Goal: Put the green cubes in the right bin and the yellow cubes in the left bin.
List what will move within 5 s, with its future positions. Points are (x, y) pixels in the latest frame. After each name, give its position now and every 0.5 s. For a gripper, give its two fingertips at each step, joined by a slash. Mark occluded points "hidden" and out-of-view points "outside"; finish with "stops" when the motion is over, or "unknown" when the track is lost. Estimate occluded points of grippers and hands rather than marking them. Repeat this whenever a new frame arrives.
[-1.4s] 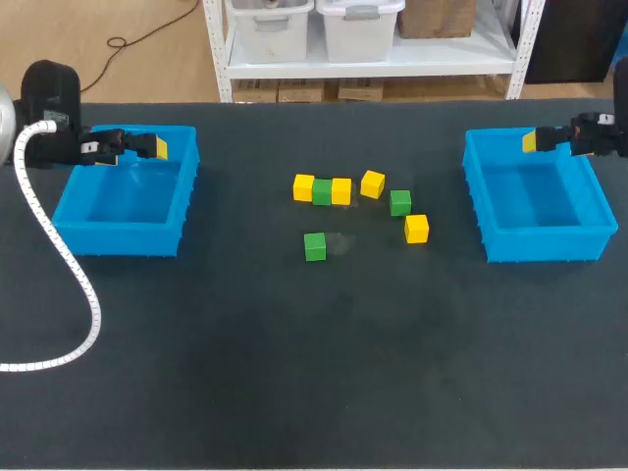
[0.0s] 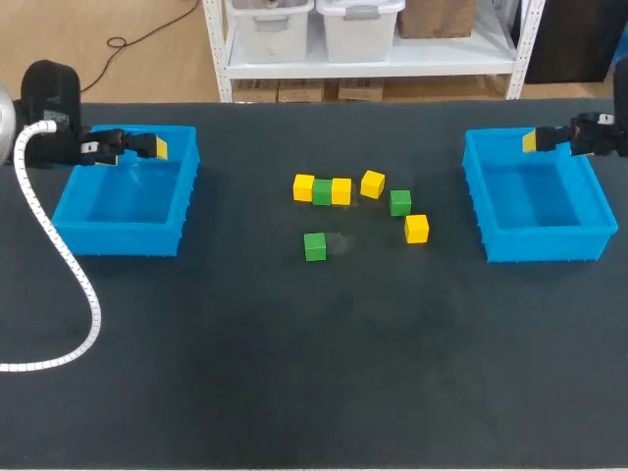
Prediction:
green cube: (400, 203) (400, 203) (400, 203) (400, 203) (400, 203) (401, 203) (402, 203) (404, 203) (432, 203) (478, 202) (523, 201)
robot's right gripper: (527, 147)/(571, 150) (526, 147)/(570, 150) (472, 137)/(517, 125) (417, 161)/(458, 138) (379, 191)/(429, 179) (381, 199)/(430, 189) (378, 205)/(426, 195) (387, 203)/(418, 198) (393, 180)/(410, 177) (458, 118)/(478, 117) (503, 145)/(540, 145)

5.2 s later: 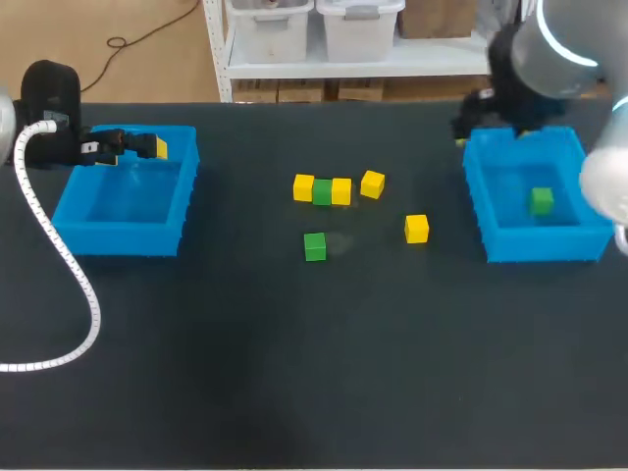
green cube: (315, 246) (315, 246) (315, 246) (315, 246) (317, 241) (327, 212) (337, 184) (400, 148) (508, 160) (528, 207) (518, 225)
robot's right gripper: (461, 140)/(512, 134) (359, 154)/(413, 136) (316, 210)/(372, 196) (300, 245)/(352, 228) (295, 248)/(346, 231) (296, 254)/(344, 238) (307, 236)/(324, 229) (381, 134)/(401, 130) (511, 167)/(533, 169) (522, 147)/(572, 149) (486, 74)/(547, 50)

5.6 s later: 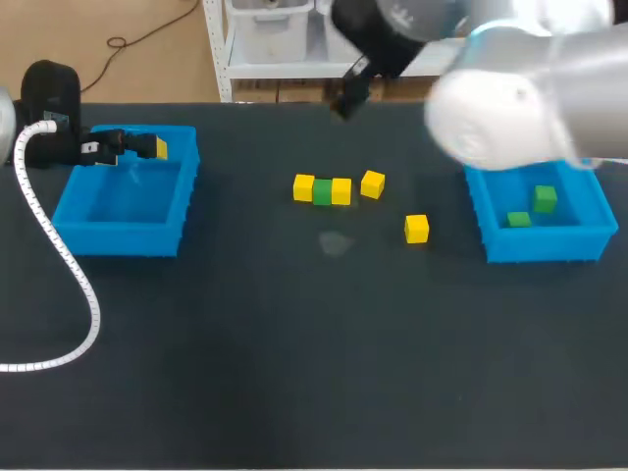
green cube: (322, 192) (322, 192) (322, 192) (322, 192) (322, 192) (322, 192) (326, 183) (350, 136) (373, 89) (417, 58) (545, 93)
robot's right gripper: (344, 113)/(380, 74) (313, 170)/(330, 132) (313, 197)/(327, 166) (318, 208)/(333, 180) (319, 207)/(333, 174) (318, 211)/(332, 178) (314, 216)/(329, 181) (318, 202)/(324, 188) (318, 148)/(326, 135) (418, 46)/(432, 34) (533, 97)/(552, 92)

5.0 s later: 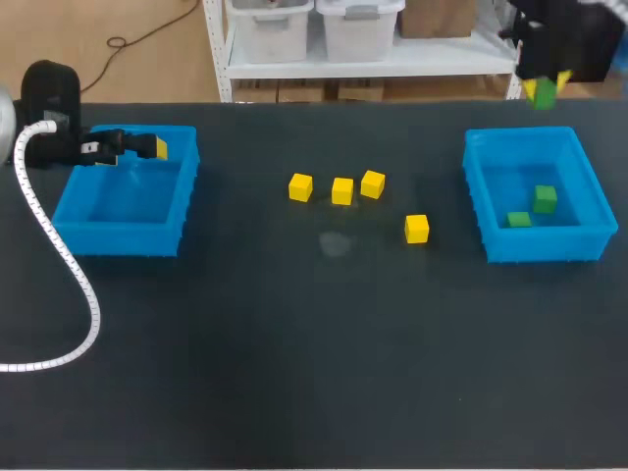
green cube: (545, 93) (552, 134) (494, 197) stops
yellow cube: (300, 187) (300, 187) (300, 187) (300, 187) (300, 187) (300, 187) (300, 187) (300, 187) (300, 187) (295, 176) (279, 144)
robot's left gripper: (116, 160)/(162, 154) (116, 160)/(162, 154) (116, 160)/(162, 154) (116, 160)/(162, 154) (113, 166)/(160, 161) (161, 121)/(206, 137) (245, 119)/(282, 140) (278, 148)/(319, 165) (280, 179)/(322, 199) (288, 185)/(314, 199) (269, 137)/(284, 145)
robot's right gripper: (533, 97)/(552, 92) (543, 137)/(562, 138) (520, 136)/(567, 134) (516, 135)/(573, 134) stops

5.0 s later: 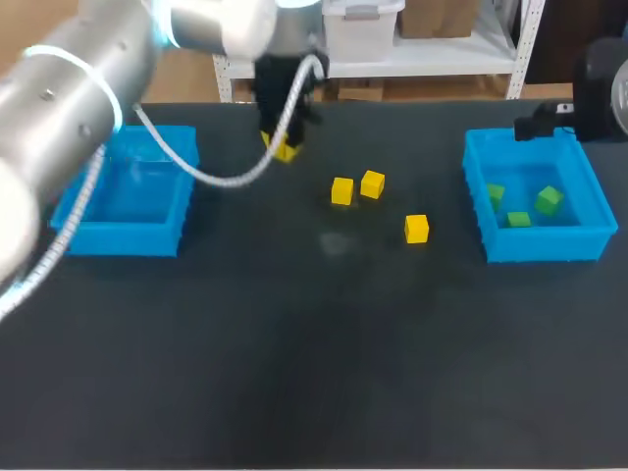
yellow cube: (284, 148) (212, 99) (144, 147) (147, 206) stops
yellow cube: (342, 191) (342, 191) (342, 191) (342, 191) (342, 191) (342, 191) (341, 190) (340, 188) (330, 165) (269, 118) (177, 99)
robot's left gripper: (272, 144)/(287, 152) (195, 96)/(214, 102) (123, 147)/(143, 153) (149, 127)/(197, 149) (278, 127)/(322, 154) (308, 166)/(347, 192) (323, 172)/(361, 199) (325, 186)/(351, 207) (320, 173)/(334, 184) (266, 105)/(282, 115) (148, 112)/(168, 119)

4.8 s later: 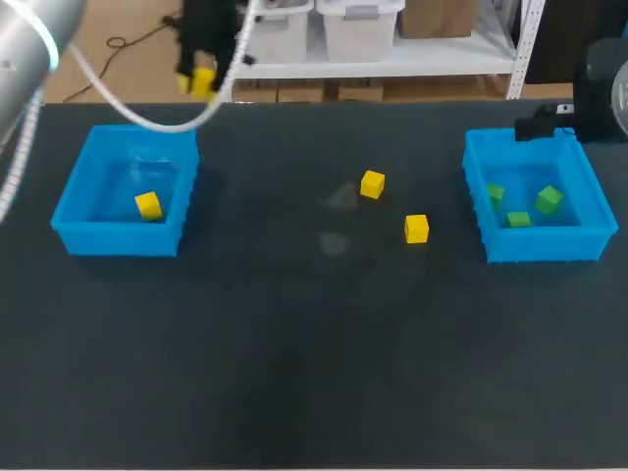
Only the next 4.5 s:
yellow cube: (203, 82) (125, 133) (173, 186) (173, 186) (173, 186) hidden hidden hidden (173, 186) (173, 186)
yellow cube: (372, 184) (372, 184) (372, 184) (372, 184) (372, 184) (372, 184) (372, 184) (367, 169) (306, 114) (242, 105)
robot's left gripper: (184, 93)/(203, 102) (110, 144)/(131, 150) (159, 96)/(208, 113) (312, 102)/(349, 129) (360, 133)/(395, 163) (363, 156)/(397, 184) (358, 168)/(391, 196) (366, 163)/(378, 175) (322, 94)/(335, 106) (186, 101)/(204, 109)

